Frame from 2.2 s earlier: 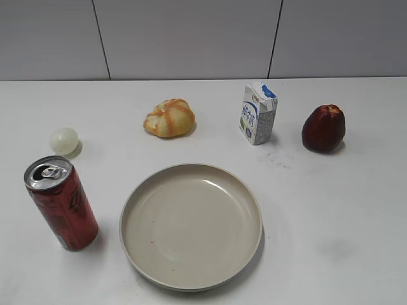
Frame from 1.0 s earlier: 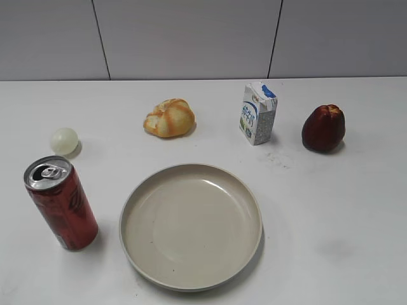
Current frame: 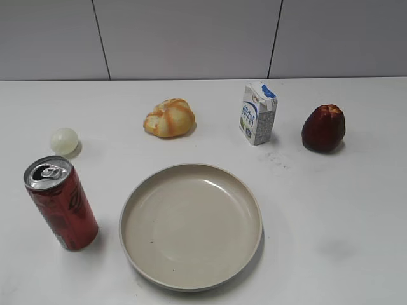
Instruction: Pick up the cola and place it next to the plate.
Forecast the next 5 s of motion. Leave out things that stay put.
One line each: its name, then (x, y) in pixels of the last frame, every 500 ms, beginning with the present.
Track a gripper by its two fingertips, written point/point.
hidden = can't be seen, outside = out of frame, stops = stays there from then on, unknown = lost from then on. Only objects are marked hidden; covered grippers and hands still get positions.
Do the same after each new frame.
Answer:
robot's left gripper: outside outside outside outside outside outside outside outside (49, 172)/(76, 199) (55, 171)/(83, 197) (60, 175)/(87, 201)

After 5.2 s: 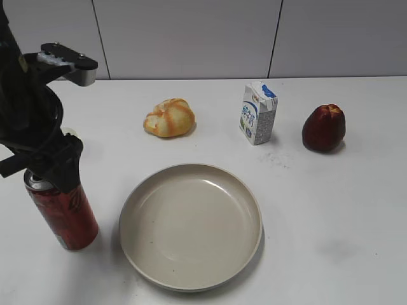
red cola can: (63, 203) (62, 206) (60, 205) (81, 125) (155, 97) (180, 116) (180, 125) (179, 128) stops
robot's left gripper: (55, 176)/(82, 202) (58, 185)/(85, 210) (55, 192)/(78, 213) (67, 116)/(91, 136) (160, 62)/(185, 74) (187, 106)/(210, 119) (191, 109)/(215, 121) (190, 105)/(218, 119) outside/(122, 5) outside outside

